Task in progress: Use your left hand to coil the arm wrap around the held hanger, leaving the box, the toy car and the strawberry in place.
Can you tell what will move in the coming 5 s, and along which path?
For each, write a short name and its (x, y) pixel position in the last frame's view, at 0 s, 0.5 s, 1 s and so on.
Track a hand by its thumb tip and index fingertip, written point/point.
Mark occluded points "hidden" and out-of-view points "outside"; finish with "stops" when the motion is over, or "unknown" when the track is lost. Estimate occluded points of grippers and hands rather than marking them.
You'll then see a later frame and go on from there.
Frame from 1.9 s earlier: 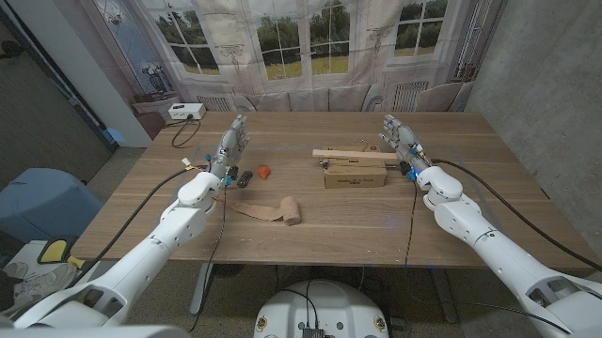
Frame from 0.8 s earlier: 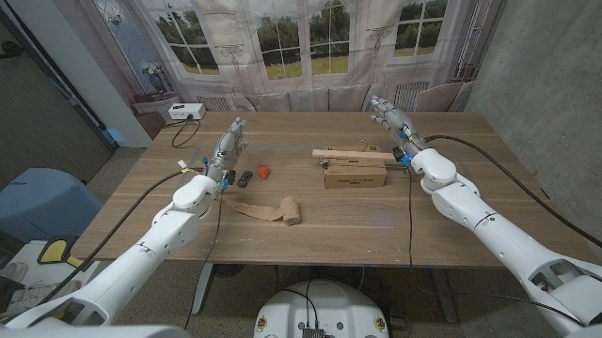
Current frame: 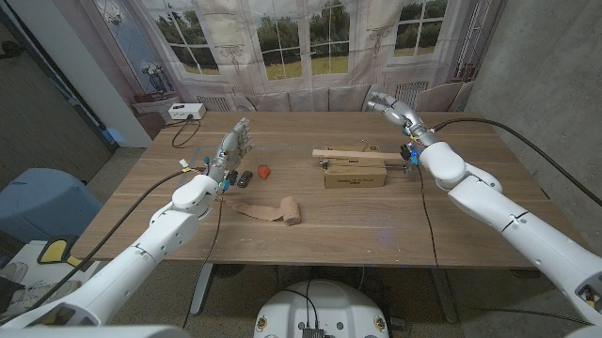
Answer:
left robot hand: (239, 128)/(245, 118) (240, 126)/(245, 117) (241, 125)/(247, 116) (243, 124)/(250, 115) (246, 123)/(253, 114) stops
right robot hand: (369, 104)/(373, 93) (372, 111)/(376, 98) (377, 118)/(383, 103) (381, 127)/(388, 111) (385, 135)/(392, 119) (387, 143)/(394, 126) (391, 150)/(396, 133) (394, 156)/(399, 139) (393, 161)/(398, 143) (390, 163)/(394, 145) (390, 165)/(393, 147)

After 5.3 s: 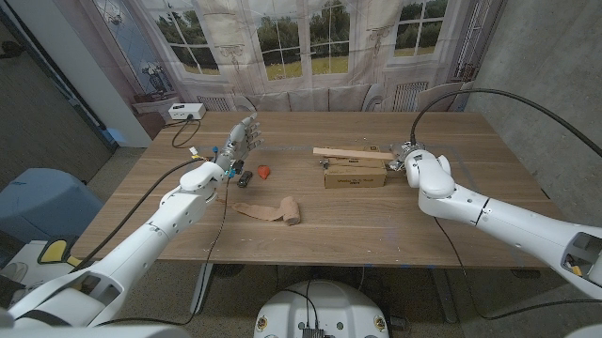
wooden clip hanger: (362, 156) (363, 155) (365, 153) (368, 147) (370, 142) (376, 135) (393, 128) (411, 120) (420, 119) (426, 118) (429, 116)
left robot hand: (248, 121)/(256, 114) (249, 121)/(257, 113) (249, 120)/(258, 113) (251, 121)/(259, 113) (252, 121)/(260, 114) (253, 122)/(262, 116) (254, 127)/(263, 124) (256, 131)/(264, 131) (259, 140)/(269, 140) (263, 148)/(274, 152) (268, 157)/(280, 165)
right robot hand: (389, 165)/(392, 148) (391, 166)/(395, 150) (392, 166)/(397, 151) (396, 163)/(401, 147) (399, 159)/(404, 142) (405, 155)/(411, 138) (423, 154)/(431, 134) (441, 152)/(451, 131) (449, 154)/(462, 133) (454, 156)/(468, 134) (456, 157)/(470, 136)

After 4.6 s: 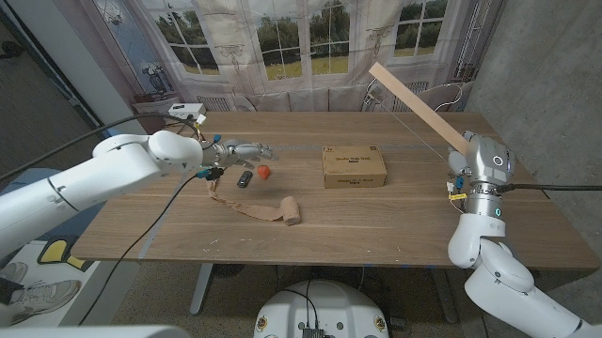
wooden clip hanger: (426, 117) (430, 116) (434, 115) (439, 112) (445, 109) (447, 108) (445, 108) (442, 108) (439, 107) stops
left robot hand: (263, 150)/(275, 155) (269, 159)/(281, 167) (275, 166)/(286, 179) (281, 173)/(289, 189) (288, 182)/(291, 198) (294, 191)/(296, 206) (296, 201)/(294, 214) (297, 209)/(290, 221) (299, 215)/(290, 225) (301, 215)/(289, 215) (301, 211)/(289, 199)
right robot hand: (454, 156)/(468, 134) (456, 158)/(471, 136) (459, 159)/(476, 137) (464, 159)/(482, 137) (468, 159)/(487, 137) (469, 159)/(489, 138) (467, 159)/(487, 138) (464, 158)/(485, 138) (461, 157)/(481, 137) (459, 155)/(478, 135) (457, 154)/(476, 134)

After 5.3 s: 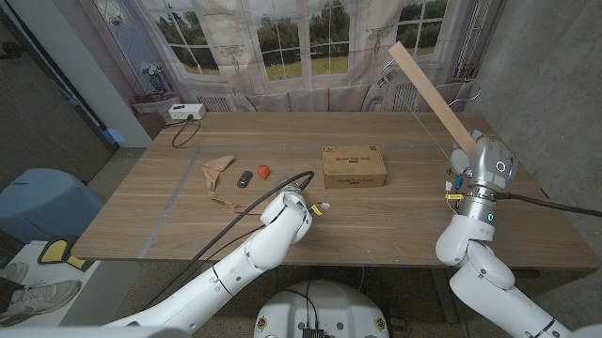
wooden clip hanger: (435, 105) (432, 103) (424, 98) (414, 94) (408, 93) (395, 97) (384, 105) (373, 112) (362, 118) (352, 123) (347, 125)
tan arm wrap: (255, 201) (255, 197) (257, 188) (259, 178) (266, 166) (280, 157) (296, 154) (309, 148) (320, 143) (329, 134) (343, 113)
black toy car: (245, 178) (245, 178) (245, 178) (245, 178) (245, 178) hidden hidden hidden hidden (269, 210) (269, 211)
left robot hand: (301, 208)/(293, 194) (301, 200)/(295, 186) (302, 189)/(299, 172) (305, 176)/(304, 154) (313, 158)/(310, 134) (324, 145)/(322, 120) (337, 140)/(338, 116) (350, 131)/(352, 106) (360, 115)/(361, 89) (365, 95)/(366, 66) (369, 70)/(371, 38)
right robot hand: (456, 153)/(475, 133) (455, 150)/(473, 131) (450, 144)/(467, 125) (442, 137)/(458, 117) (438, 133)/(453, 112) (430, 134)/(443, 113) (418, 139)/(430, 118) (408, 142)/(419, 120) (398, 144)/(408, 122) (390, 147)/(398, 124) (385, 148)/(391, 125)

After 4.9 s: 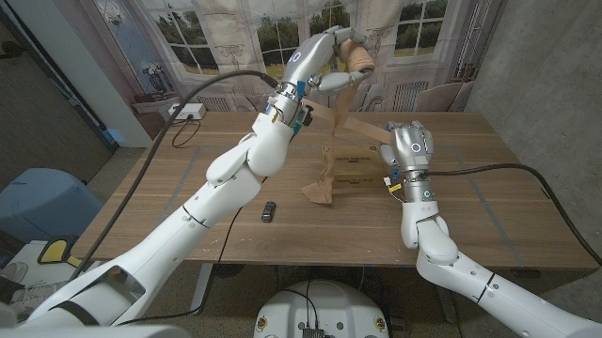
wooden clip hanger: (347, 125) (346, 126) (346, 125) (347, 124) (347, 124) (349, 123) (350, 123) (349, 121) (351, 117) (362, 104) (374, 94)
tan arm wrap: (341, 115) (348, 102) (350, 89) (346, 77) (341, 69) (341, 71) (339, 75) (334, 82) (332, 88) (340, 93) (352, 95)
left robot hand: (368, 74)/(370, 43) (372, 52)/(376, 19) (376, 32)/(379, 1) (373, 12)/(372, 0) (367, 3)/(362, 0) (365, 13)/(361, 3) (360, 25)/(357, 8) (345, 40)/(345, 22) (330, 56)/(334, 36) (320, 72)/(328, 55) (321, 89)/(332, 75)
right robot hand: (385, 147)/(391, 125) (384, 149)/(391, 126) (385, 149)/(391, 127) (387, 149)/(393, 127) (388, 149)/(394, 127) (389, 150)/(395, 127) (389, 150)/(396, 127) (388, 148)/(395, 125) (389, 145)/(397, 123) (397, 140)/(407, 118) (404, 134)/(416, 114)

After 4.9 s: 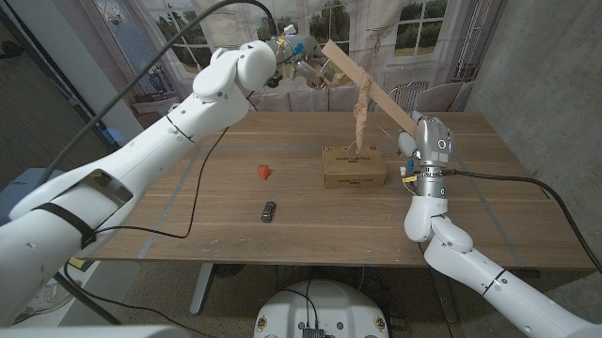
wooden clip hanger: (373, 96) (381, 89) (386, 88) (384, 92) (382, 95) (377, 100) (368, 106) (364, 110) (361, 113) (359, 114) (354, 118)
tan arm wrap: (350, 95) (359, 98) (365, 99) (369, 104) (374, 109) (375, 113) (372, 114) (374, 112) (375, 106) (373, 87) (360, 86)
left robot hand: (321, 85)/(332, 72) (323, 102)/(331, 85) (330, 115)/(337, 96) (341, 123)/(350, 102) (352, 131)/(363, 107) (361, 136)/(373, 111) (365, 132)/(379, 108) (371, 121)/(386, 99) (377, 106)/(391, 85) (373, 74)/(384, 52) (367, 54)/(372, 32)
right robot hand: (403, 134)/(415, 115) (408, 131)/(422, 110) (412, 129)/(426, 109) (410, 130)/(424, 110) (409, 131)/(422, 111) (406, 132)/(419, 112) (400, 134)/(410, 112) (398, 137)/(408, 115) (396, 139)/(405, 117) (395, 142)/(403, 118) (389, 143)/(396, 120)

